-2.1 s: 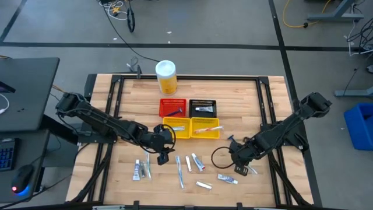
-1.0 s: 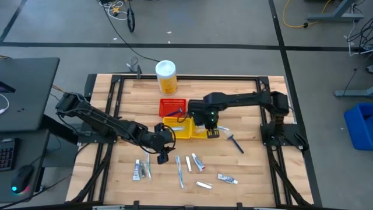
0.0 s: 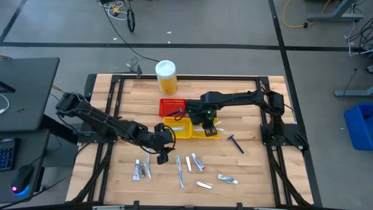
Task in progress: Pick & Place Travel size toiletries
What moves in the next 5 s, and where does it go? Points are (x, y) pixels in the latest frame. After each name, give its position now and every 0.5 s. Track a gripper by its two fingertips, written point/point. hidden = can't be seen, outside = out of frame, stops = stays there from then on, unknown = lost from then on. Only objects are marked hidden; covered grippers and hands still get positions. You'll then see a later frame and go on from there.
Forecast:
small toothpaste tube: (227, 178) (227, 178) (227, 178) (227, 178) (227, 178) hidden hidden hidden (219, 161) (209, 131) (205, 109)
robot's right gripper: (206, 129)/(205, 124) (214, 130)/(213, 124) (218, 135)/(219, 130) (224, 144)/(224, 139) (233, 171)/(233, 163) (230, 181)/(231, 171) (227, 183)/(227, 175) (228, 179)/(228, 176) (223, 172)/(223, 170) (208, 131)/(208, 128) (204, 110)/(205, 107)

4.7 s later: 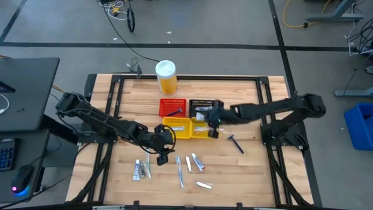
small toothpaste tube: (205, 118) (205, 105) stops
dark blue razor: (236, 144) (236, 144) (236, 144) (236, 144) (236, 144) (236, 144) (236, 144) (228, 142) (220, 140) (211, 138) (203, 130)
robot's left gripper: (174, 144)/(175, 150) (174, 143)/(174, 149) (172, 141)/(173, 147) (172, 140)/(173, 147) (173, 140)/(173, 146) (173, 139)/(174, 146) (173, 138)/(175, 144) (173, 138)/(175, 144) (175, 137)/(177, 143) (181, 135)/(182, 141) (188, 124)/(190, 131)
robot's right gripper: (205, 120)/(205, 118) (205, 107)/(206, 105) (207, 108)/(207, 106) (207, 109)/(208, 105) (209, 113)/(211, 107) (230, 131)/(233, 125) (234, 146)/(238, 140) (234, 144)/(237, 140) (231, 145)/(232, 144) (214, 146)/(214, 145) (200, 125)/(200, 124)

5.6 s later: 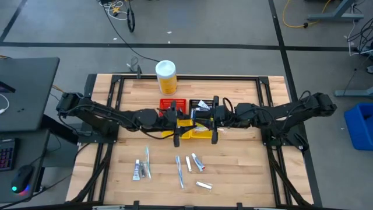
dark blue razor: (193, 118) (191, 118) (189, 117) (184, 110) (177, 104) (174, 106) (175, 107) (173, 109) stops
robot's left gripper: (196, 119)/(197, 126) (196, 120)/(196, 123) (194, 119)/(194, 120) (179, 107)/(179, 108) (170, 103)/(170, 104) (167, 108)/(167, 109) (172, 103)/(172, 104) (171, 108)/(171, 109) (169, 109)/(169, 110) (172, 107)/(173, 110) (169, 120)/(170, 124)
robot's right gripper: (193, 119)/(193, 117) (189, 118)/(189, 116) (190, 122)/(190, 118) (205, 127)/(208, 122) (209, 131)/(210, 126) (208, 131)/(210, 127) (204, 131)/(205, 126) (204, 130)/(205, 125) (204, 130)/(205, 125) (204, 130)/(205, 125) (205, 138)/(205, 132)

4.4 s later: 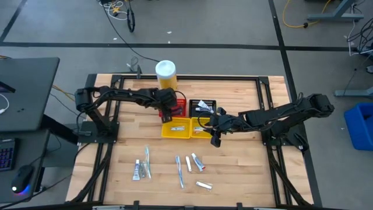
robot's left gripper: (171, 107)/(171, 111) (171, 115)/(172, 119) (162, 144)/(164, 149) (155, 150)/(158, 154) (161, 156)/(164, 161) (175, 156)/(176, 162) (187, 157)/(185, 162) (192, 161)/(189, 166) (187, 160)/(185, 164) (186, 161)/(185, 162) (184, 152)/(184, 153)
robot's right gripper: (204, 130)/(205, 125) (204, 137)/(205, 131) (205, 139)/(205, 132) (207, 140)/(208, 134) (207, 152)/(207, 146) (205, 166)/(204, 160) (206, 165)/(206, 159) (210, 163)/(209, 157) stops

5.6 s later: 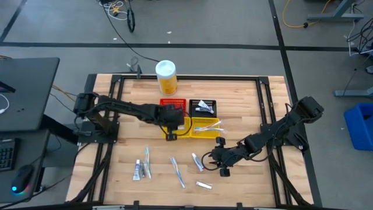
wrapped blue toothbrush: (178, 172) (178, 172) (178, 172) (178, 172) (178, 172) (178, 172) (178, 172) (178, 171) (183, 163) (191, 153) (196, 146)
robot's left gripper: (178, 124)/(178, 125) (174, 127)/(174, 129) (173, 127)/(174, 130) (177, 127)/(177, 131) (182, 136)/(182, 140) (178, 157)/(177, 160) (180, 162)/(176, 169) (177, 165)/(174, 171) (180, 163)/(179, 164) (190, 149)/(190, 149) (196, 140)/(196, 140)
robot's right gripper: (210, 163)/(209, 157) (210, 162)/(209, 157) (210, 162)/(209, 157) (210, 163)/(209, 156) (210, 163)/(209, 155) (210, 163)/(209, 155) (209, 163)/(209, 155) (209, 163)/(209, 156) (208, 162)/(208, 154) (202, 157)/(201, 149) (199, 147)/(199, 140)

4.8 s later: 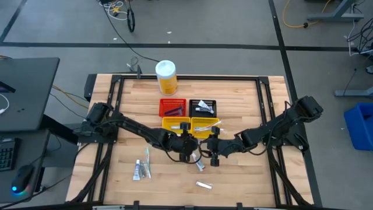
wrapped blue toothbrush: (196, 146) (197, 146) (198, 145) (199, 145) (202, 143) (210, 138) (213, 132) (212, 129) (209, 129) stops
robot's left gripper: (195, 140)/(195, 141) (195, 141)/(195, 142) (198, 140)/(198, 141) (198, 139)/(198, 140) (198, 138)/(198, 142) (198, 130)/(198, 135) (188, 118)/(188, 123) (178, 116)/(179, 121) (178, 120)/(179, 125) (178, 120)/(179, 125) (178, 128)/(179, 133)
robot's right gripper: (200, 149)/(200, 142) (198, 144)/(199, 136) (200, 144)/(201, 138) (202, 142)/(202, 140) (204, 141)/(204, 141) (212, 139)/(212, 138) (225, 137)/(225, 137) (219, 134)/(220, 134) (217, 135)/(217, 134) (214, 136)/(215, 132) (208, 134)/(209, 129)

